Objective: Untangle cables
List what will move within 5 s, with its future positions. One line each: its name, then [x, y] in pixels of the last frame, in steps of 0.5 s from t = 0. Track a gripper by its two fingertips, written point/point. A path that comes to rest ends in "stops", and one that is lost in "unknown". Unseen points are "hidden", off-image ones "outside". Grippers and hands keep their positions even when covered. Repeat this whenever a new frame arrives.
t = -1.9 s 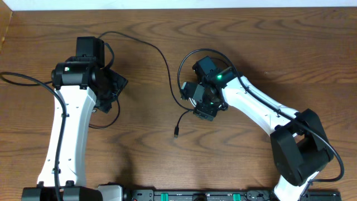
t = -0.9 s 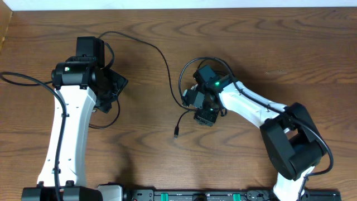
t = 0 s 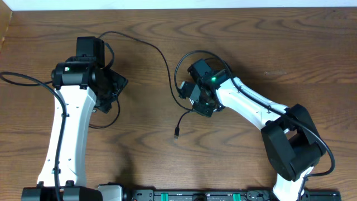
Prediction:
long black cable: [129, 83] [129, 83] [129, 83] [129, 79] [130, 73] [138, 63] [148, 60] [150, 63] [133, 71] [146, 59] [144, 59]
coiled white cable: [204, 99] [204, 99] [204, 99] [204, 99] [202, 97] [194, 94] [196, 94] [198, 93] [191, 98] [193, 93] [187, 95]
robot's left gripper: [108, 102]/[119, 86] [108, 103]/[119, 86] [108, 103]/[119, 86] [108, 103]/[119, 86] [108, 103]/[119, 86] [108, 103]/[119, 86] [108, 103]/[119, 86] [108, 103]/[119, 86] [119, 97]/[133, 83] [135, 90]/[150, 78] [152, 85]/[165, 71]
robot's right gripper: [199, 110]/[202, 105] [200, 116]/[204, 106] [201, 113]/[203, 109] [201, 111]/[201, 111] [194, 76]/[194, 76] [204, 24]/[204, 24] [219, 6]/[219, 6] [231, 7]/[231, 7] [178, 19]/[178, 19] outside outside

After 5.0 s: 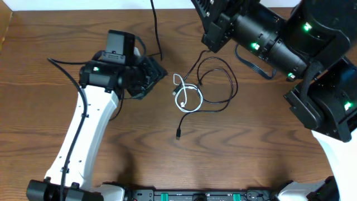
long black cable: [144, 59] [145, 59] [162, 59] [200, 63] [193, 63] [180, 62] [149, 60] [131, 65] [133, 73] [134, 70] [134, 70]
robot's left gripper: [152, 85]/[165, 71] [172, 81]/[185, 68] [180, 83]/[181, 82] [184, 82]/[186, 81] [185, 91]/[197, 86] [170, 87]/[190, 77] [130, 95]/[146, 78] [118, 98]/[132, 79] [115, 96]/[130, 78] [154, 78]/[173, 73] [167, 42]/[187, 40]
robot's right gripper: outside outside outside outside outside outside outside outside [177, 31]/[204, 34] [283, 37]/[318, 50] [285, 45]/[320, 59]

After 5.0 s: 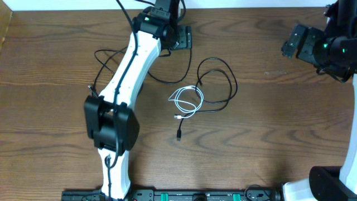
long black cable: [134, 70] [134, 70] [133, 70] [119, 68] [95, 69] [89, 70] [89, 70] [89, 70] [89, 70] [89, 70] [79, 61]
robot's left gripper: [167, 42]/[187, 40] [182, 52]/[197, 51] [184, 56]/[191, 55] [175, 51]/[176, 51] [76, 19]/[93, 8] [77, 58]/[98, 43] [76, 64]/[98, 50] [45, 91]/[56, 64] [55, 95]/[58, 69] [63, 79]/[64, 78] outside

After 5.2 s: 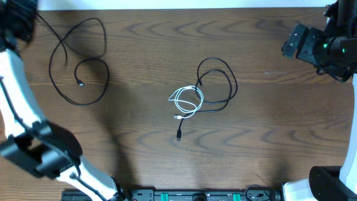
long black cable: [75, 58] [83, 64] [80, 64] [75, 64] [75, 64] [75, 63] [71, 55] [68, 47] [75, 47] [86, 52] [86, 52]
robot's left gripper: [38, 22]/[43, 3] [73, 72]/[82, 52] [92, 68]/[111, 58] [94, 79]/[114, 75] [99, 83]/[115, 80] [98, 82]/[110, 80] [104, 78]/[104, 78] [72, 20]/[73, 20] [71, 58]/[86, 48] [48, 47]/[62, 33] [39, 69]/[48, 51]

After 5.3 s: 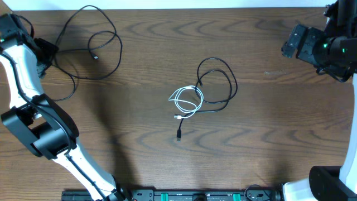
long black cable: [86, 52] [82, 48] [77, 44] [83, 46] [87, 52] [88, 53] [88, 52] [88, 53] [88, 53] [88, 48] [89, 45]
robot's left gripper: [42, 71]/[51, 54] [52, 50]/[52, 49] [14, 7]/[13, 5] [79, 46]/[78, 32] [76, 51]/[80, 30] [66, 76]/[83, 62] [51, 2]/outside [71, 69]/[85, 58] [84, 77]/[98, 68] [86, 39]/[87, 39] [81, 36]/[93, 17]

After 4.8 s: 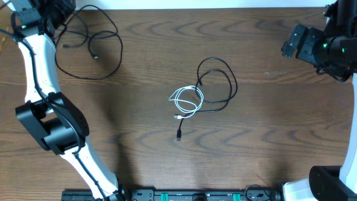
long black cable: [88, 41] [89, 51] [91, 54] [92, 57] stops
robot's left gripper: [66, 7]/outside [89, 52]/[103, 36] [70, 34]/[86, 16] [79, 67]/[94, 53] [89, 65]/[102, 51] [93, 92]/[107, 84] [101, 101]/[115, 96] [103, 102]/[117, 100] [109, 100]/[109, 100] [103, 46]/[104, 45] [93, 64]/[110, 56]

